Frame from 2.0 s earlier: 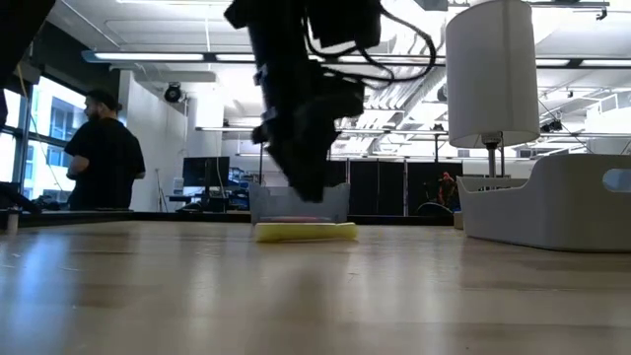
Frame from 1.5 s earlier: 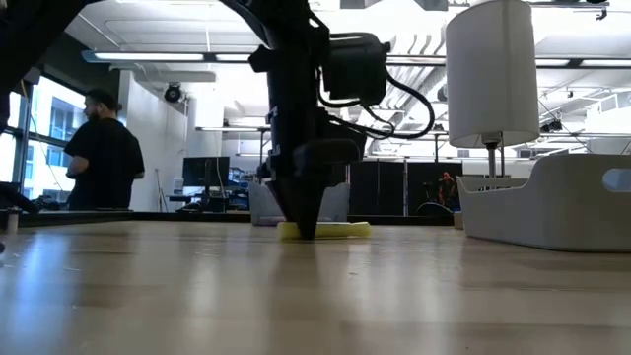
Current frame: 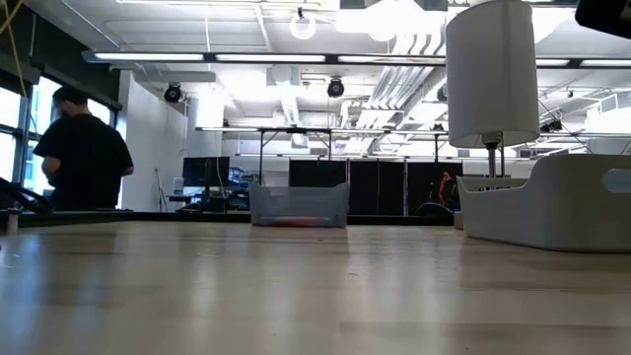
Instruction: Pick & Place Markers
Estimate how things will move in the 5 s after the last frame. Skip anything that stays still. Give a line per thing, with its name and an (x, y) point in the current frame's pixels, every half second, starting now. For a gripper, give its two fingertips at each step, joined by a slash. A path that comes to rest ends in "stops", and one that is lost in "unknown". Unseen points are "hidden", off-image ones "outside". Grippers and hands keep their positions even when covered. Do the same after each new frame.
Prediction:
purple and white marker: hidden (2, 248) (2, 248) (2, 248) (2, 248) (2, 248) (2, 248) hidden (3, 258) (7, 266) (6, 274)
robot's left gripper: outside outside outside outside outside outside/(6, 70) outside/(5, 66) outside/(8, 56) outside/(9, 56) outside/(15, 54) outside/(20, 51)
robot's right gripper: outside outside outside (155, 128)/(159, 132) (149, 161)/(158, 172) (43, 210)/(51, 209) (5, 257)/(22, 248) outside (8, 244)/(8, 245) outside (29, 307)/(17, 296)

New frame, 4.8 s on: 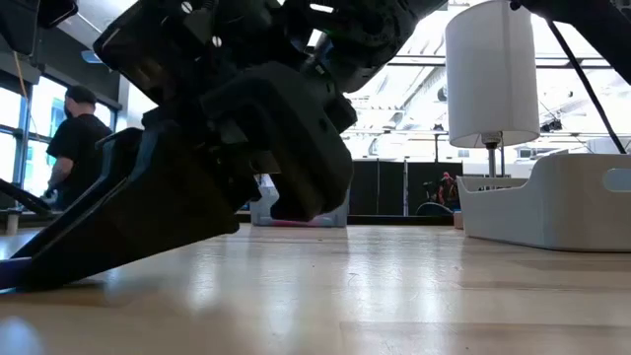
purple and white marker: (6, 274) hidden (77, 226) (330, 151) (478, 117) (489, 189) (465, 244) (455, 252) (462, 261) (467, 266) (472, 270)
robot's left gripper: outside/(19, 51) outside/(22, 36) outside/(19, 29) outside/(15, 24) outside/(10, 15) (56, 67)/(77, 19) (145, 98)/(175, 69) (263, 85)/(276, 56) (355, 119)/(347, 107) (391, 166)/(374, 160) (368, 278)/(368, 303)
robot's right gripper: (28, 271)/(17, 261) (25, 320)/(22, 317) (190, 204)/(187, 203) (380, 122)/(381, 122) (502, 71)/(505, 71) (555, 144)/(564, 146) (530, 79)/(535, 86) (520, 70)/(523, 76) (504, 64)/(508, 72) (509, 80)/(516, 88) (547, 67)/(551, 77)

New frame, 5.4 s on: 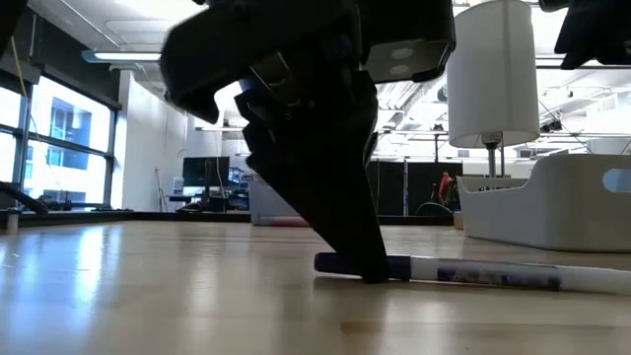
purple and white marker: (475, 273) (475, 220) (474, 167) (473, 114) (511, 111) hidden hidden hidden hidden hidden hidden
robot's left gripper: (360, 294)/(359, 304) (321, 255)/(320, 254) (359, 144)/(360, 141) (434, 115)/(436, 111) (491, 127)/(494, 122) (506, 107)/(520, 85) (477, 88)/(488, 60) (365, 93)/(365, 92) (227, 90)/(227, 90) (152, 50)/(152, 50) (139, 69)/(139, 69)
robot's right gripper: (562, 55)/(567, 67) (582, 44)/(588, 58) (599, 24)/(605, 39) (583, 18)/(589, 34) (571, 11)/(577, 28) outside/(574, 16) outside/(577, 15) (569, 47)/(566, 61) (490, 108)/(490, 109) (426, 97)/(426, 97) (405, 89)/(406, 89)

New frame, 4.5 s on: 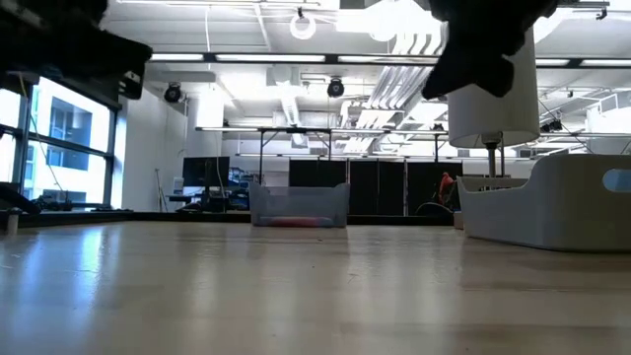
robot's left gripper: (152, 50)/(152, 50) (139, 69)/(139, 69) (142, 75)/(142, 75) stops
robot's right gripper: (426, 97)/(426, 97) (405, 89)/(406, 89) (426, 122)/(426, 122) (476, 100)/(476, 100) (496, 76)/(496, 76) (503, 81)/(503, 81) (499, 73)/(499, 74) (500, 82)/(500, 82) stops

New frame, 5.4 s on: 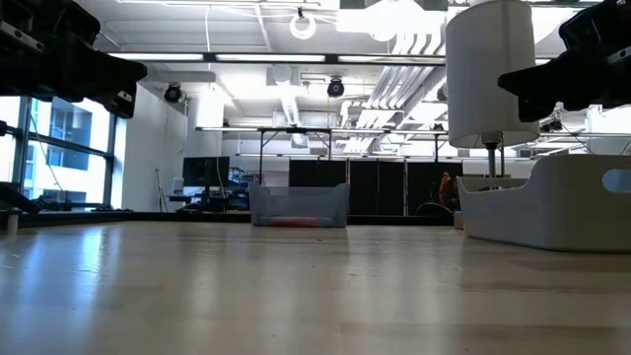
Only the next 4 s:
robot's left gripper: (142, 77)/(142, 76) (109, 51)/(109, 50) (101, 47)/(101, 47) stops

